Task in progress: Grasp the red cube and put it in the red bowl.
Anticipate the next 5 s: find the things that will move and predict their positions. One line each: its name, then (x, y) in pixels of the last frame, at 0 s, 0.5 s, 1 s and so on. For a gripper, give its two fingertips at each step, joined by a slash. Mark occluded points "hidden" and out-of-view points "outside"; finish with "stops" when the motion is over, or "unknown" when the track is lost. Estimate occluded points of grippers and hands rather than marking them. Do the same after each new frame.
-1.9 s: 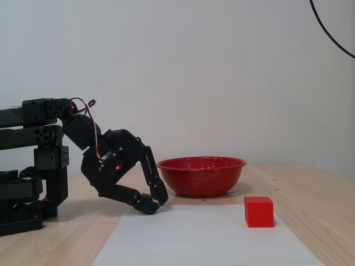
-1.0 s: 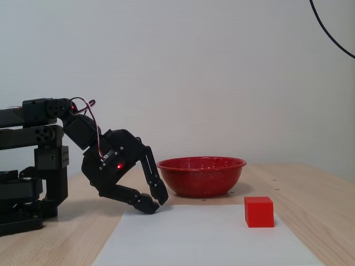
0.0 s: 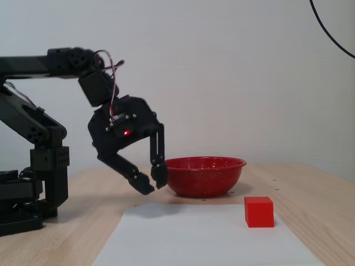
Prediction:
red cube: (259, 212) (259, 212) (259, 212) (259, 212) (259, 212) (259, 212) (259, 212) (258, 211) (255, 210) (253, 209) (246, 176)
black gripper: (150, 192)/(159, 188) (172, 173)/(183, 168) (199, 169)/(217, 164) (212, 181)/(249, 172) (215, 197)/(276, 182) (224, 209)/(281, 194) (229, 213)/(285, 197) (232, 217)/(284, 203) (233, 214)/(277, 203) (234, 210)/(270, 203) (228, 177)/(260, 169)

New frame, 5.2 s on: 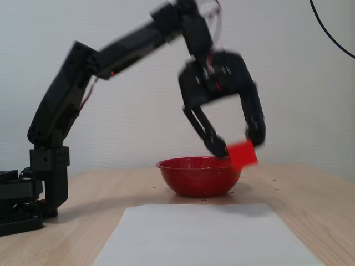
red cube: (242, 155) (220, 140) (205, 128) (196, 141) hidden hidden hidden hidden hidden hidden hidden
black gripper: (224, 156)/(256, 146) (205, 143)/(232, 132) (192, 132)/(214, 120) (185, 145)/(204, 132) (190, 139)/(204, 130) (195, 134)/(204, 127) (202, 133)/(208, 128) (205, 141)/(211, 135) (204, 155)/(208, 147) (195, 170)/(198, 160) (170, 196)/(176, 189)

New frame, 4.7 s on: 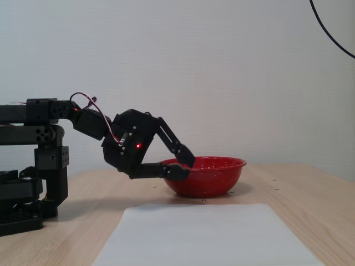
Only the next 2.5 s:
black gripper: (187, 176)/(192, 167) (159, 210)/(165, 203) (156, 211)/(162, 204) stops

